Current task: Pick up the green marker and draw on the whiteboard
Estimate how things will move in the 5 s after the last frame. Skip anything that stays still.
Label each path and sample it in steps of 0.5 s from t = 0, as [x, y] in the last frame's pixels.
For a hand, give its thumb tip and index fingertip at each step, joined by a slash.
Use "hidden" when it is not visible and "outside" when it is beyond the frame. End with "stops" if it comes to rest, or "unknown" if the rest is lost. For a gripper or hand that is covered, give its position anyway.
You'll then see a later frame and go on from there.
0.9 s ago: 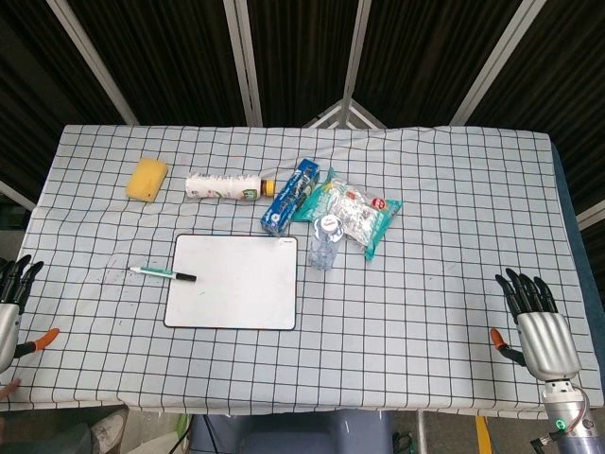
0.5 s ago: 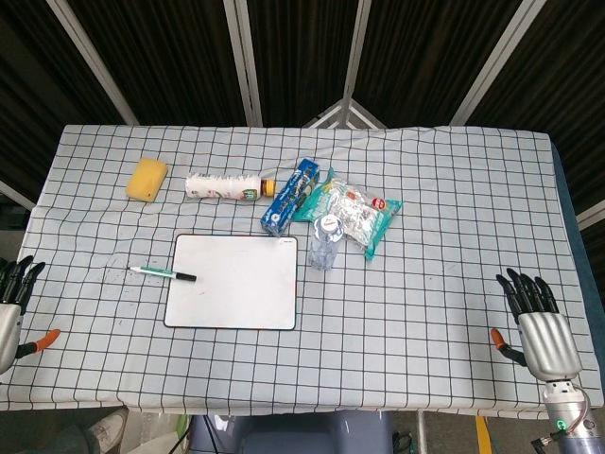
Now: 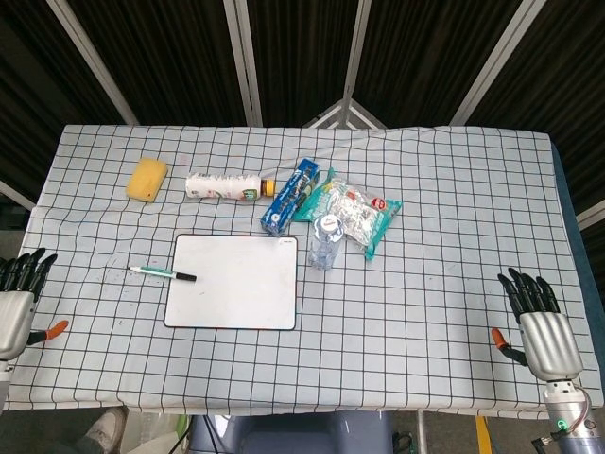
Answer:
green marker with black cap: [163, 273] [163, 273] [163, 273] [163, 273] [162, 272] [185, 262] [234, 269] [249, 272] [239, 262] [209, 234] [236, 255]
left robot hand: [67, 322]/[56, 255] [103, 291]/[104, 259] [136, 281]/[139, 262] [158, 278]/[159, 264] [162, 276]/[163, 265] [188, 267]/[187, 257] [239, 273]/[237, 264] [253, 276]/[251, 267] [240, 267]/[238, 257] [213, 238]/[210, 229] [240, 260]/[239, 251]

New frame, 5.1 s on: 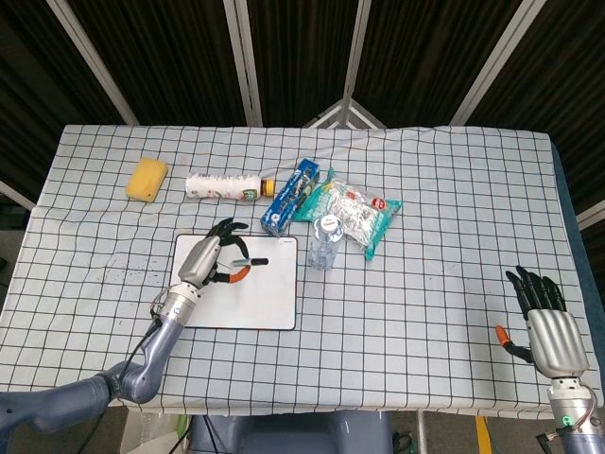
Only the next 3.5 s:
green marker with black cap: [245, 262] [261, 271] [250, 273] [217, 282] [196, 268] [167, 268] [146, 278] [149, 278]
left robot hand: [249, 267]/[248, 258] [263, 276]/[262, 267] [251, 278]/[249, 270] [217, 288]/[216, 278] [197, 274]/[195, 264] [165, 273]/[165, 264] [144, 284]/[143, 266] [140, 290]/[139, 236]

